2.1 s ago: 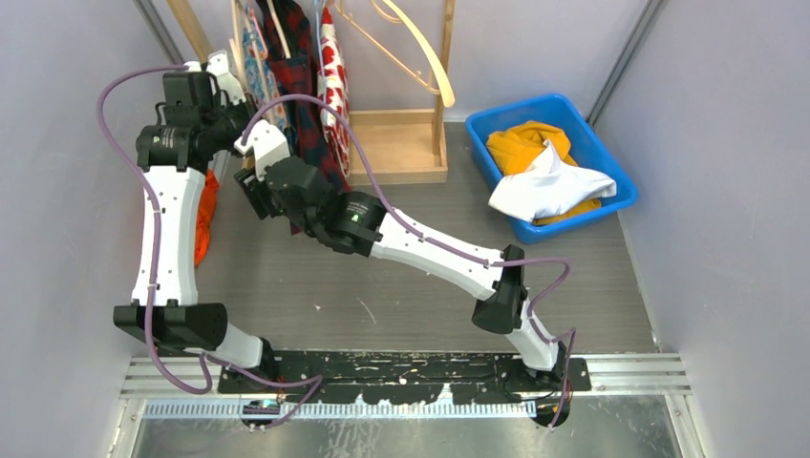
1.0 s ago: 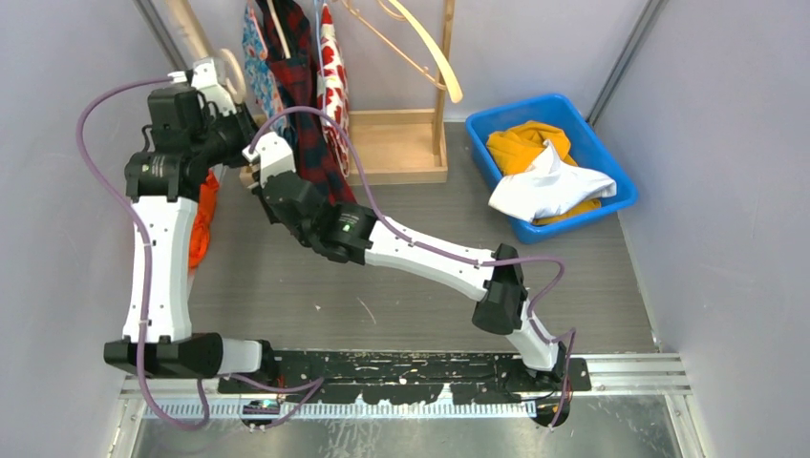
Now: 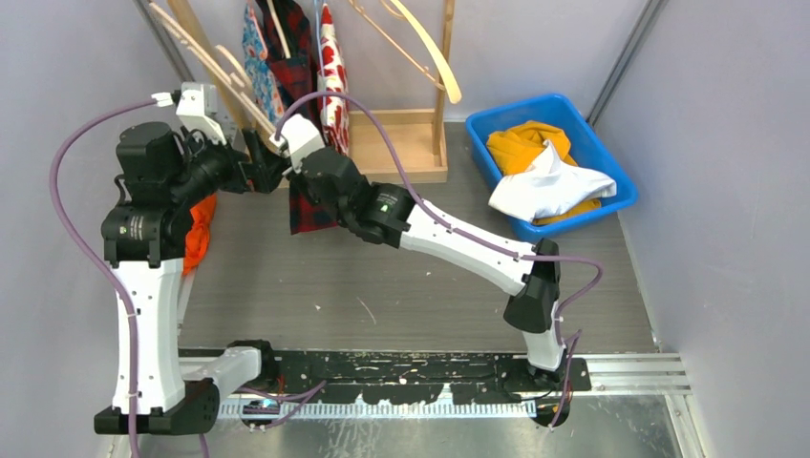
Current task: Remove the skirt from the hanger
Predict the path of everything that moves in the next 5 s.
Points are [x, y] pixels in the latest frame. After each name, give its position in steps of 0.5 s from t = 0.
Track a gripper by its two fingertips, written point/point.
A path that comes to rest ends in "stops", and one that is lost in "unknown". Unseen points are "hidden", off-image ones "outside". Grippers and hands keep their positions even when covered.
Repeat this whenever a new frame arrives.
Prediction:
light wooden hanger: [218, 73] [227, 64] [234, 57] [230, 58] [226, 59] [246, 49] [304, 32] [358, 47] [368, 45] [363, 34] [360, 27]
robot's left gripper: [254, 158]/[292, 162] [264, 149]/[299, 157] [249, 141]/[288, 153] [227, 117]/[273, 126] [218, 129]/[266, 139] [232, 152]/[277, 162] [232, 184]/[277, 189] [239, 188]/[283, 195] [246, 195]/[289, 203] stops
robot's right gripper: [302, 171]/[304, 169] [304, 149]/[306, 147] [299, 151]/[302, 150] [301, 161]/[303, 160] [314, 154]/[317, 152] [316, 131]/[319, 130] [345, 98]/[348, 96] [421, 138]/[424, 137] [441, 189]/[443, 188] [420, 175]/[422, 174] [391, 123]/[394, 122]

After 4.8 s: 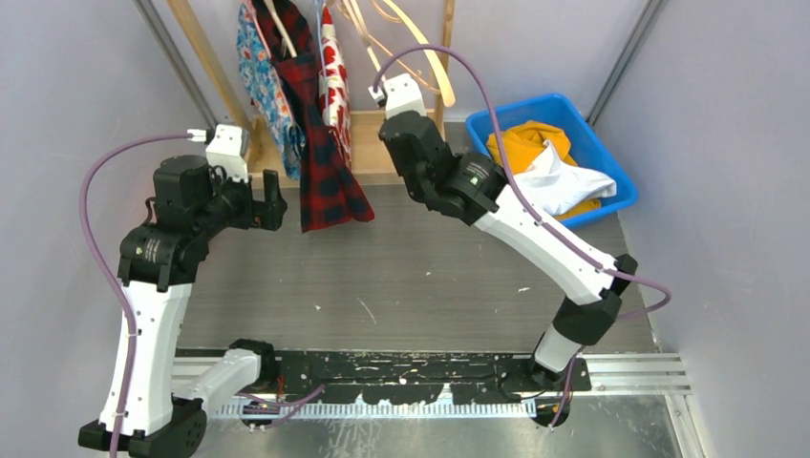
light wooden hanger: [361, 28] [358, 27] [354, 44] [356, 44] [359, 44] [357, 44] [357, 44] [354, 40] [347, 40] stops
robot's left gripper: [242, 196]/[285, 204] [239, 197]/[283, 203] [231, 200]/[276, 205] [228, 200]/[274, 205] [224, 204]/[271, 208] [223, 205]/[269, 208] [223, 207]/[269, 209] [223, 209]/[269, 212] [219, 212]/[266, 215] stops
robot's right gripper: [408, 141]/[410, 140] [393, 103]/[395, 102] [377, 100]/[379, 99] [383, 89]/[386, 89] [378, 90]/[380, 89] [375, 94]/[377, 94] [376, 93]/[378, 93] [370, 83]/[372, 83] [363, 86]/[365, 85] [362, 88]/[364, 88] [360, 87]/[374, 85]

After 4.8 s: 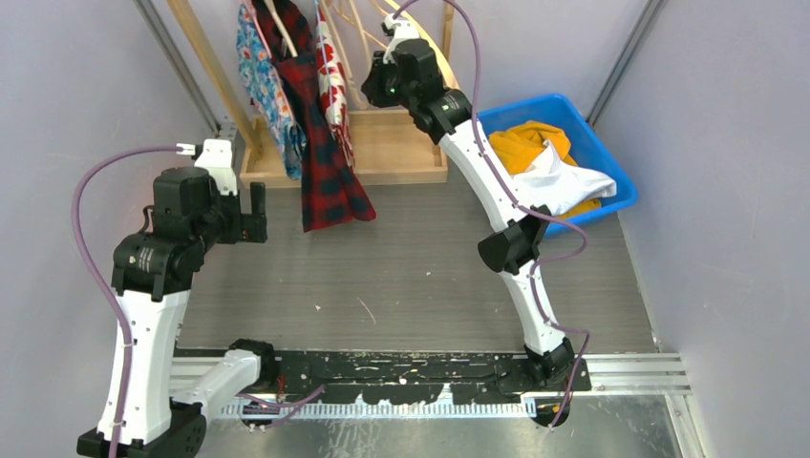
blue floral skirt: [268, 91] [268, 91] [268, 91] [268, 91] [268, 91] [274, 97] [280, 99] [277, 99] [275, 99] [266, 99] [258, 115]
light wooden hanger: [346, 40] [352, 28] [364, 25] [372, 34] [375, 37] [379, 41] stops
robot's left gripper: [217, 217]/[264, 219] [218, 217]/[265, 219] [226, 224]/[272, 228] [232, 226]/[276, 230] [232, 198]/[277, 202] [238, 76]/[281, 75] [223, 48]/[265, 41] [216, 27]/[255, 18] [246, 25]/[246, 25] [249, 21]/[249, 21] [230, 15]/[230, 15]
robot's right gripper: [363, 87]/[367, 87] [359, 88]/[383, 85] [379, 79]/[420, 68] [375, 92]/[417, 72] [378, 92]/[420, 68] [398, 100]/[442, 74] [403, 117]/[444, 92] [409, 118]/[450, 94] [418, 119]/[459, 97] [427, 118]/[469, 98] [425, 120]/[466, 101]

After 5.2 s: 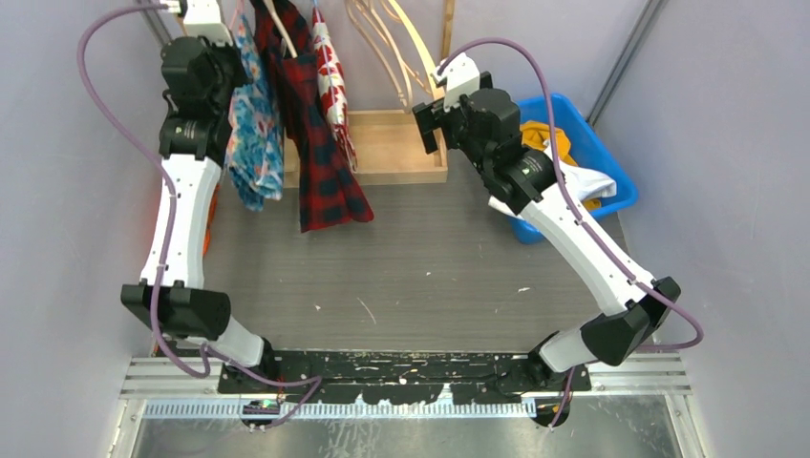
blue floral skirt: [256, 126] [252, 176] [261, 209] [256, 218] [251, 226] [245, 226] [242, 227] [229, 247] stops
pink wire hanger: [230, 70] [228, 125] [236, 158] [229, 169] [228, 177] [219, 180] [206, 182] [180, 209] [180, 209] [185, 206] [192, 203]
light wooden hanger: [381, 44] [380, 42] [380, 44] [381, 44] [383, 44] [382, 44] [380, 44] [368, 44] [351, 47] [342, 53] [336, 59]
robot's left gripper: [235, 49]/[235, 49] [233, 108]/[233, 108] [248, 146]/[248, 146] [238, 151]/[238, 151] [240, 158]/[240, 158] [241, 158]/[241, 158] [213, 162]/[213, 162] [190, 187]/[190, 187] [189, 187]/[189, 187] [195, 182]/[195, 182] [202, 179]/[203, 179]
robot's right gripper: [425, 121]/[465, 102] [394, 128]/[417, 116] [310, 183]/[330, 168] [278, 178]/[301, 159] [261, 180]/[269, 173] [290, 161]/[290, 161] [292, 177]/[305, 169] [278, 171]/[285, 169] [269, 190]/[273, 188] [260, 203]/[265, 200] [252, 201]/[252, 201]

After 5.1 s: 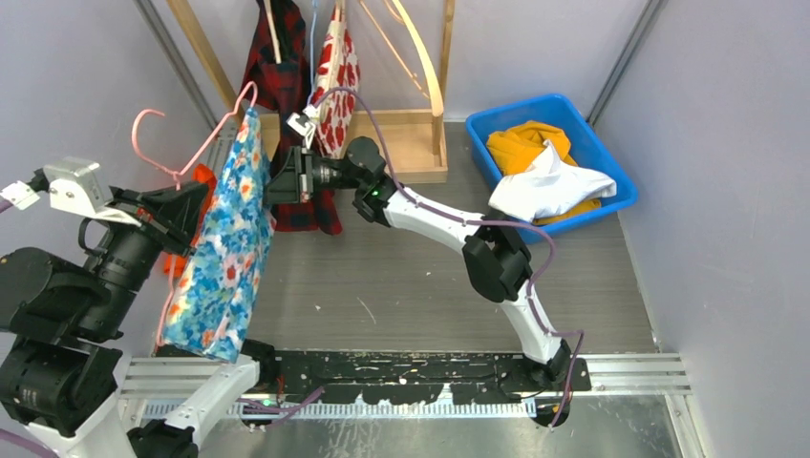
blue floral skirt: [225, 248] [245, 248] [253, 252] [253, 257] [251, 267] [246, 285] [246, 290] [253, 272] [270, 253] [301, 230] [331, 213]
pink wire hanger: [194, 202] [215, 202] [232, 203] [235, 207] [234, 217] [227, 235] [227, 240] [237, 219] [249, 200] [269, 180] [289, 164]
light wooden hanger: [334, 61] [362, 49] [345, 53] [347, 55] stops
robot's left gripper: [207, 178]/[207, 178] [225, 176]/[225, 176] [247, 179]/[247, 179] [253, 184]/[253, 184] [242, 184]/[242, 184] [235, 225]/[235, 225] [245, 218]/[245, 218] [254, 199]/[254, 199] [265, 177]/[265, 177] [278, 169]/[278, 169] [279, 166]/[279, 166]
robot's right gripper: [253, 201]/[253, 201] [288, 184]/[294, 178] [295, 205]/[313, 182] [288, 204]/[311, 171] [285, 206]/[305, 174] [292, 205]/[310, 170] [294, 212]/[300, 179] [303, 183]/[308, 167] [305, 180]/[305, 180] [341, 168]/[341, 168] [360, 161]/[361, 161]

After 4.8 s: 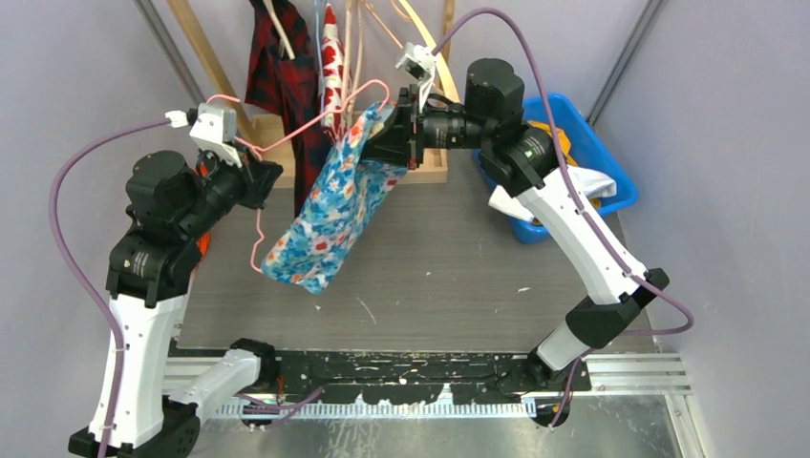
blue floral skirt: [334, 205] [324, 229] [333, 227] [299, 210] [289, 209] [288, 214] [286, 217] [289, 216] [300, 212] [347, 169] [416, 117]
pink wire hanger: [292, 162] [284, 167] [281, 174] [262, 161] [252, 157] [248, 159] [249, 161] [252, 163] [257, 167] [269, 165] [273, 162]
light wooden hanger: [352, 58] [346, 58] [350, 58] [337, 58] [334, 58] [336, 58] [334, 58] [335, 58] [336, 56] [350, 56] [339, 54]
robot's left gripper: [280, 165]/[280, 165] [261, 168]/[261, 168] [259, 173]/[259, 173] [244, 162]/[244, 162] [237, 161]/[237, 161] [234, 166]/[234, 166] [234, 168]/[234, 168] [235, 168]/[235, 168] [239, 170]/[239, 170] [250, 169]/[250, 169] [257, 163]/[257, 163]
robot's right gripper: [357, 152]/[357, 152] [365, 182]/[366, 182] [369, 180]/[370, 178] [352, 183]/[359, 173] [344, 186]/[354, 173] [348, 170]/[359, 156] [341, 173]/[351, 161] [324, 192]/[329, 183] [347, 175]/[347, 175] [403, 95]/[403, 95] [483, 18]/[483, 18]

